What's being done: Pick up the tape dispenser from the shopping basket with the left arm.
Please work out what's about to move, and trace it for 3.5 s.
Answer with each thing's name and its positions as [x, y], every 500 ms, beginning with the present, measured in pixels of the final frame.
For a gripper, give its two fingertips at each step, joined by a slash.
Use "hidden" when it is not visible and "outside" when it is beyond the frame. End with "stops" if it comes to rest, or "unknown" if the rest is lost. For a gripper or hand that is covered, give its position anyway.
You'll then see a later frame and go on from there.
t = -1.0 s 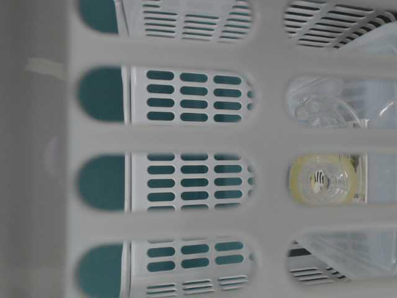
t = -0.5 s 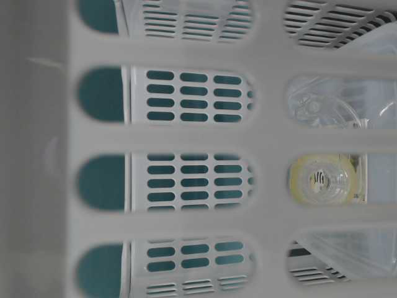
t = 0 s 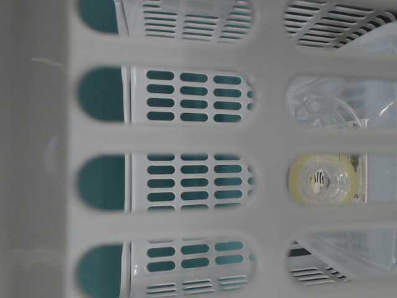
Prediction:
clear tape dispenser with yellow tape: [325, 152] [325, 152] [294, 152] [264, 152] hidden hidden hidden [56, 142]
black robot gripper: outside [196, 192]/[189, 214] [228, 188]/[216, 207] [260, 184]/[243, 200] outside outside outside outside

